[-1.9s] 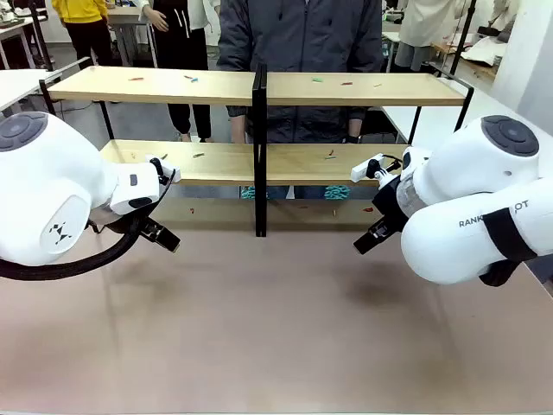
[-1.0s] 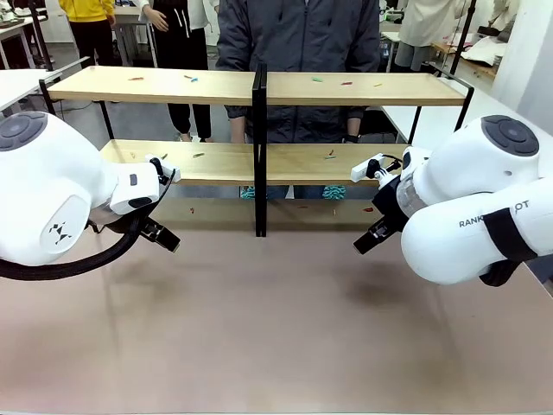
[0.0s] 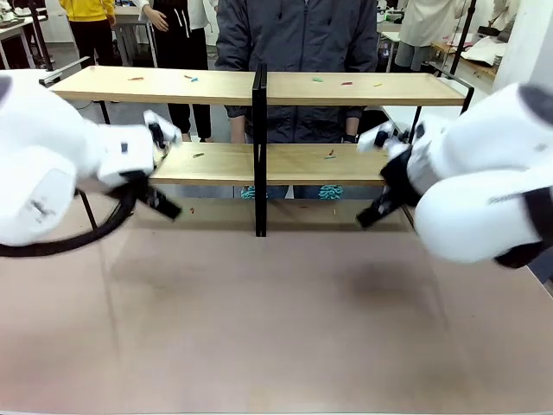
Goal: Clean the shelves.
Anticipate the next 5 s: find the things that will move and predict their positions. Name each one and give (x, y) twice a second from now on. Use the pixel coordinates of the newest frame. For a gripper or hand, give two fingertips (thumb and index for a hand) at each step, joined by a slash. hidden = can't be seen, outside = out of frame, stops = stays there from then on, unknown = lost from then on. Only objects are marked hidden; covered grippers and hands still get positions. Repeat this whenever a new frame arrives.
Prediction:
teal chenille duster: (332, 180) (330, 178) (310, 143) (280, 61) (306, 20) (326, 4) (340, 2) (355, 15) (356, 25) (354, 31) (353, 31)
hand on the right: (341, 164)/(345, 174) (338, 162)/(341, 171) (325, 123)/(322, 143) (313, 57)/(303, 75) (318, 14)/(307, 23) (328, 0)/(319, 5) (334, 4)/(325, 12) (339, 18)/(329, 28) (340, 26)/(329, 37) (339, 31)/(329, 42) (340, 31)/(330, 41)
robot's left gripper: (182, 223)/(152, 200) (106, 67)/(61, 28) (66, 60)/(18, 23) (125, 75)/(74, 58) (135, 75)/(81, 57) (138, 79)/(84, 59) stops
robot's right gripper: (385, 207)/(356, 226) (504, 75)/(461, 100) (520, 68)/(475, 94) (508, 77)/(462, 102) (509, 75)/(464, 98) (510, 78)/(465, 101) (506, 81)/(462, 104) (498, 91)/(449, 108) (492, 96)/(433, 102) (481, 72)/(422, 71) (461, 75)/(403, 77)

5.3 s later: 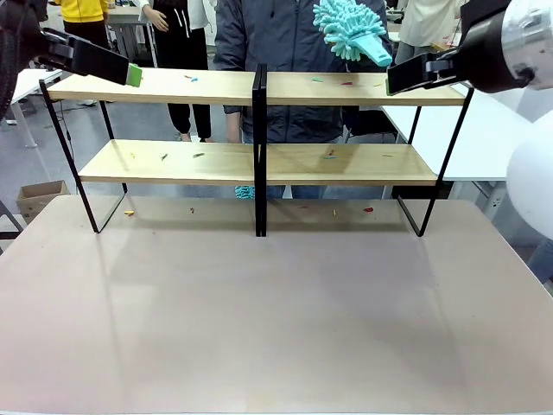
teal chenille duster: (353, 30) (353, 31) (357, 28) (360, 26) (361, 24) (361, 23) (361, 21) (362, 19) (364, 20) (381, 16) (399, 13)
teal chenille duster: (244, 180) (244, 180) (244, 180) (244, 180) (244, 180) (244, 180) (244, 180) (244, 180) (245, 180) (252, 180) (258, 181)
hand on the left: (241, 164)/(237, 173) (241, 164)/(237, 173) (241, 164)/(237, 173) (241, 164)/(237, 173) (241, 164)/(237, 173) (241, 164)/(237, 173) (241, 164)/(237, 173) (242, 164)/(237, 173) (243, 164)/(239, 173) (248, 165)/(243, 174) (253, 166)/(248, 175)
hand on the right: (340, 30)/(331, 41) (341, 31)/(332, 41) (346, 30)/(337, 40) (350, 29)/(341, 39) (352, 28)/(343, 38) (353, 26)/(344, 37) (353, 25)/(344, 36) (354, 24)/(345, 35) (356, 24)/(347, 35) (356, 74)/(352, 83) (356, 123)/(357, 132)
robot's right gripper: (446, 80)/(389, 84) (448, 79)/(391, 86) (448, 82)/(390, 91) (448, 81)/(390, 91) (437, 96)/(391, 89) (461, 77)/(428, 44) (391, 55)/(377, 6) (375, 54)/(361, 8) (375, 51)/(365, 17) (375, 41)/(372, 31) (374, 42)/(372, 36)

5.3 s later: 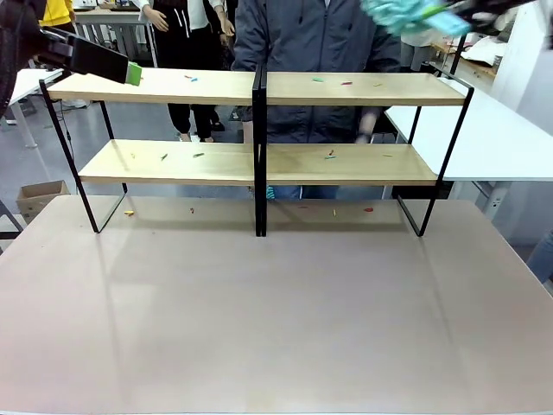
teal chenille duster: (410, 10) hidden hidden hidden hidden (549, 125) (534, 272) (518, 279) (443, 243) (413, 259) (366, 246)
teal chenille duster: (262, 182) (251, 194) hidden (296, 157) (273, 139) (250, 121) (233, 147) (213, 173) (154, 179) (132, 184) (115, 182)
yellow paper scrap: (129, 213) (129, 213) (129, 213) (129, 213) (129, 213) (129, 213) (129, 213) (129, 213) hidden hidden (82, 221)
hand on the left: (256, 167)/(251, 176) (246, 189)/(242, 197) (247, 192)/(241, 199) (286, 142)/(281, 150) (266, 115)/(259, 124) (245, 87)/(238, 97) (238, 122)/(229, 124) (225, 141)/(216, 144) (186, 141)/(175, 143) (174, 140)/(164, 141) (168, 140)/(158, 142)
hand on the right: (356, 153)/(360, 162) (348, 190)/(352, 197) (350, 192)/(354, 200) (307, 151)/(310, 160) (334, 152)/(337, 161) (360, 153)/(364, 163) (343, 151)/(346, 160) stops
robot's right gripper: (421, 26)/(419, 19) outside outside outside outside outside outside outside (516, 276)/(513, 278) (458, 284)/(454, 285) (400, 269)/(396, 270)

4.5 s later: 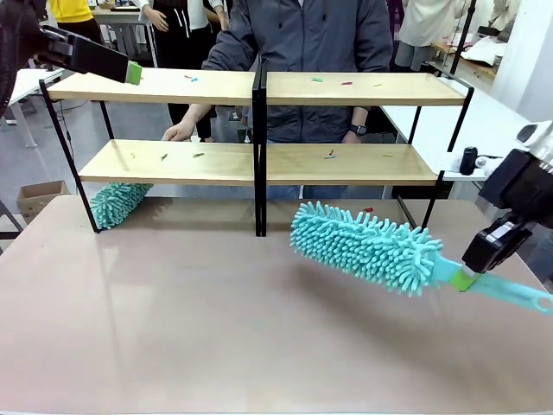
teal chenille duster: (413, 259) (366, 246) (344, 253) (331, 242) (356, 233) (392, 226) (427, 219) (409, 216) (430, 246) (523, 173) (544, 61)
teal chenille duster: (132, 184) (115, 182) (156, 187) (206, 172) hidden hidden hidden hidden hidden hidden (257, 183)
two-tier wooden shelf with black frame: (359, 143) (359, 143) (359, 143) (359, 143) (363, 142) (368, 142) (372, 142) stops
red paper scrap: (368, 209) (368, 209) (368, 209) (368, 209) (371, 209) (375, 210) (379, 210) (380, 210) hidden (380, 210) (380, 210)
thin yellow paper scrap: hidden hidden (334, 213) hidden hidden hidden (393, 208) hidden (393, 208) stops
hand on the left: (174, 140)/(164, 141) (168, 140)/(158, 142) (190, 141)/(181, 143) (231, 143)/(222, 145) (241, 156)/(233, 159) (244, 171)/(237, 176) (247, 186)/(240, 194) (241, 190)/(235, 198) (242, 190)/(236, 198) (243, 190)/(237, 198) (248, 165)/(243, 173)
hand on the right: (340, 149)/(343, 158) (341, 149)/(344, 158) (343, 149)/(346, 158) (344, 149)/(347, 159) (344, 160)/(347, 169) (344, 173)/(346, 182) (343, 186)/(345, 195) (343, 188)/(345, 197) (342, 188)/(343, 196) (340, 185)/(342, 193) (347, 169)/(350, 178)
robot's right gripper: (458, 284)/(454, 285) (400, 269)/(396, 270) (371, 279)/(367, 278) (359, 267)/(356, 266) (349, 255)/(346, 254) (381, 249)/(377, 248) (444, 231)/(439, 230) (419, 238)/(414, 237) (434, 261)/(429, 259) outside outside

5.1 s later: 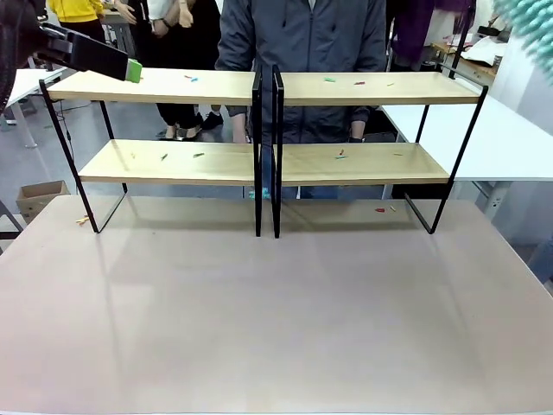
teal chenille duster: (549, 39) (533, 95) (500, 175) (443, 229) (418, 241) (411, 234) (426, 223) (456, 223) (489, 231) (521, 239) hidden
teal chenille duster: (257, 183) (250, 111) (222, 33) (181, 38) (122, 48) (67, 53) (152, 30) hidden hidden hidden (232, 105)
red paper scrap: (380, 210) (380, 210) (380, 210) hidden hidden hidden (398, 208) stops
blue paper scrap: (194, 80) (194, 80) (194, 80) hidden hidden (119, 266) stops
thin brown paper scrap: (188, 77) (188, 77) (188, 77) hidden hidden (73, 282) stops
hand on the left: (249, 160)/(244, 169) (231, 90)/(225, 99) (198, 18)/(193, 30) (172, 5)/(163, 14) (128, 8)/(115, 10) (96, 17)/(81, 11) (147, 25)/(137, 31) (196, 63)/(191, 77) (215, 120)/(210, 131) (234, 176)/(230, 185) (216, 107)/(208, 115)
hand on the right: (348, 166)/(352, 175) (352, 158)/(355, 168) (353, 158)/(356, 168) (353, 159)/(357, 168) (351, 160)/(354, 169) (348, 159)/(351, 168) (343, 159)/(346, 168) (341, 165)/(345, 174) (343, 174)/(346, 183) (344, 184)/(347, 192) (344, 166)/(347, 175)
robot's right gripper: outside outside outside (480, 254)/(477, 254) (451, 268)/(447, 268) (430, 264)/(426, 263) (447, 240)/(442, 239) (449, 241)/(444, 240) (444, 250)/(439, 248) outside outside

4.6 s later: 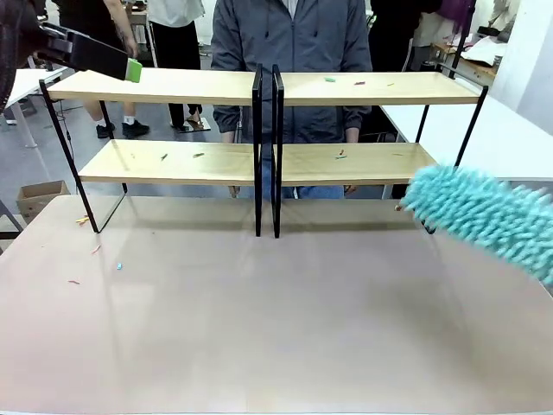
teal chenille duster: (527, 240) hidden hidden (497, 225) (473, 259) (454, 264) (418, 255) (412, 249) (403, 234) (408, 226) (415, 222)
teal chenille duster: hidden (232, 105) (216, 109) (197, 112) (141, 123) (89, 177) (137, 142) (219, 132) (235, 157) (234, 144) (243, 162)
green paper scrap: (198, 155) (198, 155) hidden hidden hidden (65, 259) stops
pale green paper scrap: (164, 156) (164, 156) (164, 156) (164, 156) hidden hidden (48, 255) stops
hand on the left: (238, 188)/(234, 196) (210, 87)/(202, 95) (205, 68)/(195, 72) (205, 71)/(194, 69) (171, 74)/(161, 76) (128, 132)/(114, 132) (162, 114)/(148, 113) (223, 111)/(214, 116) (229, 136)/(220, 143) (221, 126)/(211, 133) (221, 142)/(214, 148)
hand on the right: (345, 186)/(347, 194) (343, 161)/(347, 171) (346, 155)/(349, 165) (349, 154)/(353, 163) (351, 154)/(354, 163) (350, 149)/(354, 158) (350, 151)/(353, 160) (341, 156)/(345, 166) (343, 157)/(346, 167) stops
robot's right gripper: outside outside outside outside (529, 287)/(527, 287) (493, 288)/(489, 288) (446, 277)/(441, 276) (442, 275)/(437, 274) (424, 257)/(420, 255) (427, 251)/(422, 249) (428, 249)/(423, 247)

